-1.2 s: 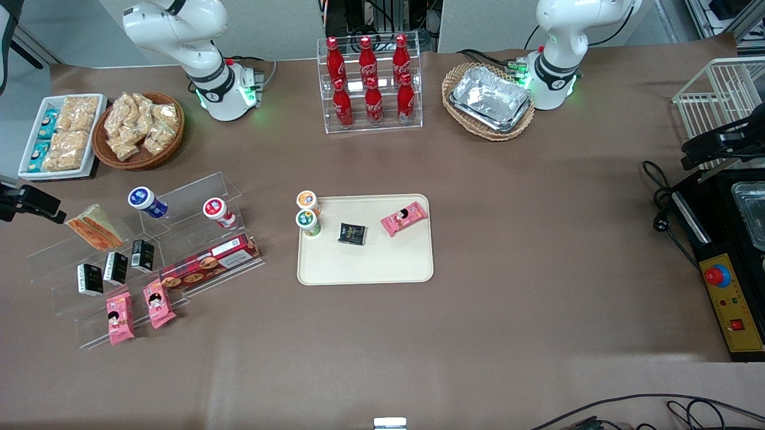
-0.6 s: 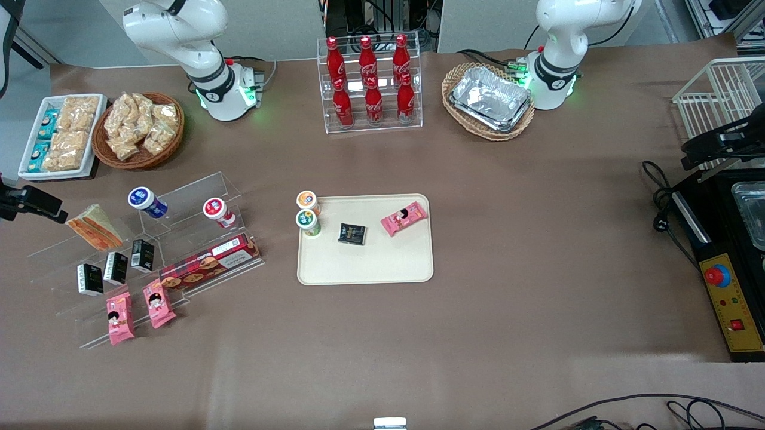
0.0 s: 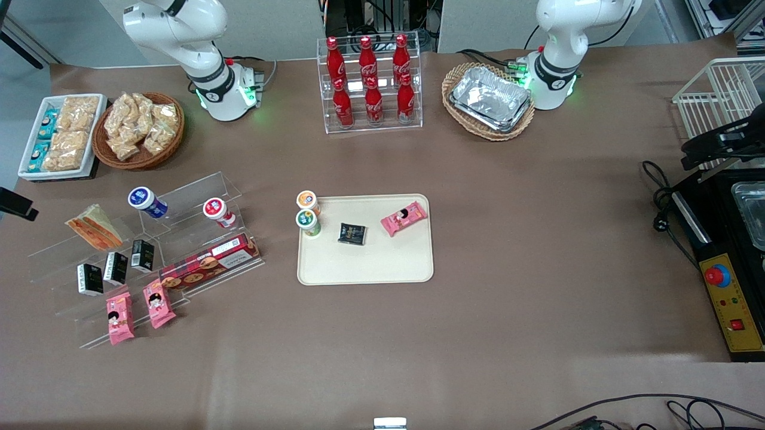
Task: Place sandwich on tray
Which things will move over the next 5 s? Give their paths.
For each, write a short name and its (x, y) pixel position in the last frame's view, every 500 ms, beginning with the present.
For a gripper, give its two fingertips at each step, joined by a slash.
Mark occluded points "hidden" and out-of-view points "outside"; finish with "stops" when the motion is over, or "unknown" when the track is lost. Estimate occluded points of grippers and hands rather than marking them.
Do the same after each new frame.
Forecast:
wrapped triangular sandwich: (96, 227) (96, 227) (96, 227) (96, 227) (96, 227) (96, 228) (82, 224) (21, 208) (126, 203) (233, 208) (309, 233)
gripper: outside/(36, 215) outside/(30, 202) (27, 205)/(68, 189) (57, 214)/(93, 196) (69, 223)/(105, 207) (78, 225)/(100, 216) (74, 222)/(81, 219) (3, 193)/(10, 192) (115, 195)/(120, 197) (225, 203)/(228, 208) (304, 226)/(305, 232)

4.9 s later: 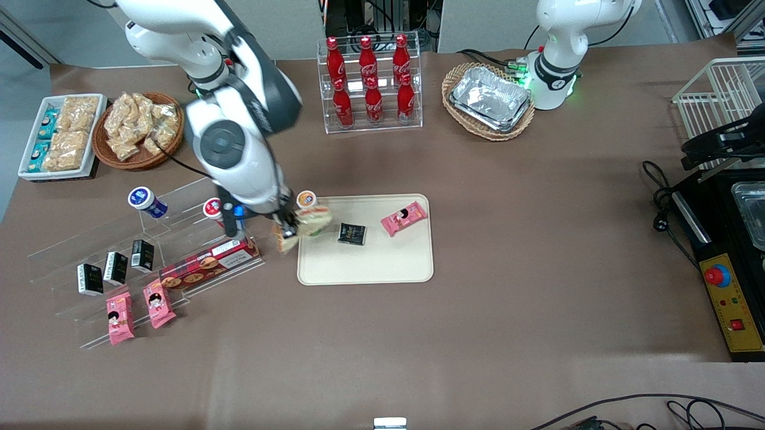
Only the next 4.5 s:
wrapped triangular sandwich: (302, 225) (331, 265) (346, 278) (354, 272) (354, 266) stops
gripper: (293, 219)/(294, 224) (327, 259)/(326, 264) (342, 276)/(341, 281) (351, 266)/(350, 271) (350, 260)/(348, 268) (350, 249)/(345, 278) (313, 237)/(311, 276) (230, 222)/(251, 253) (128, 220)/(168, 230) (57, 192)/(103, 192)

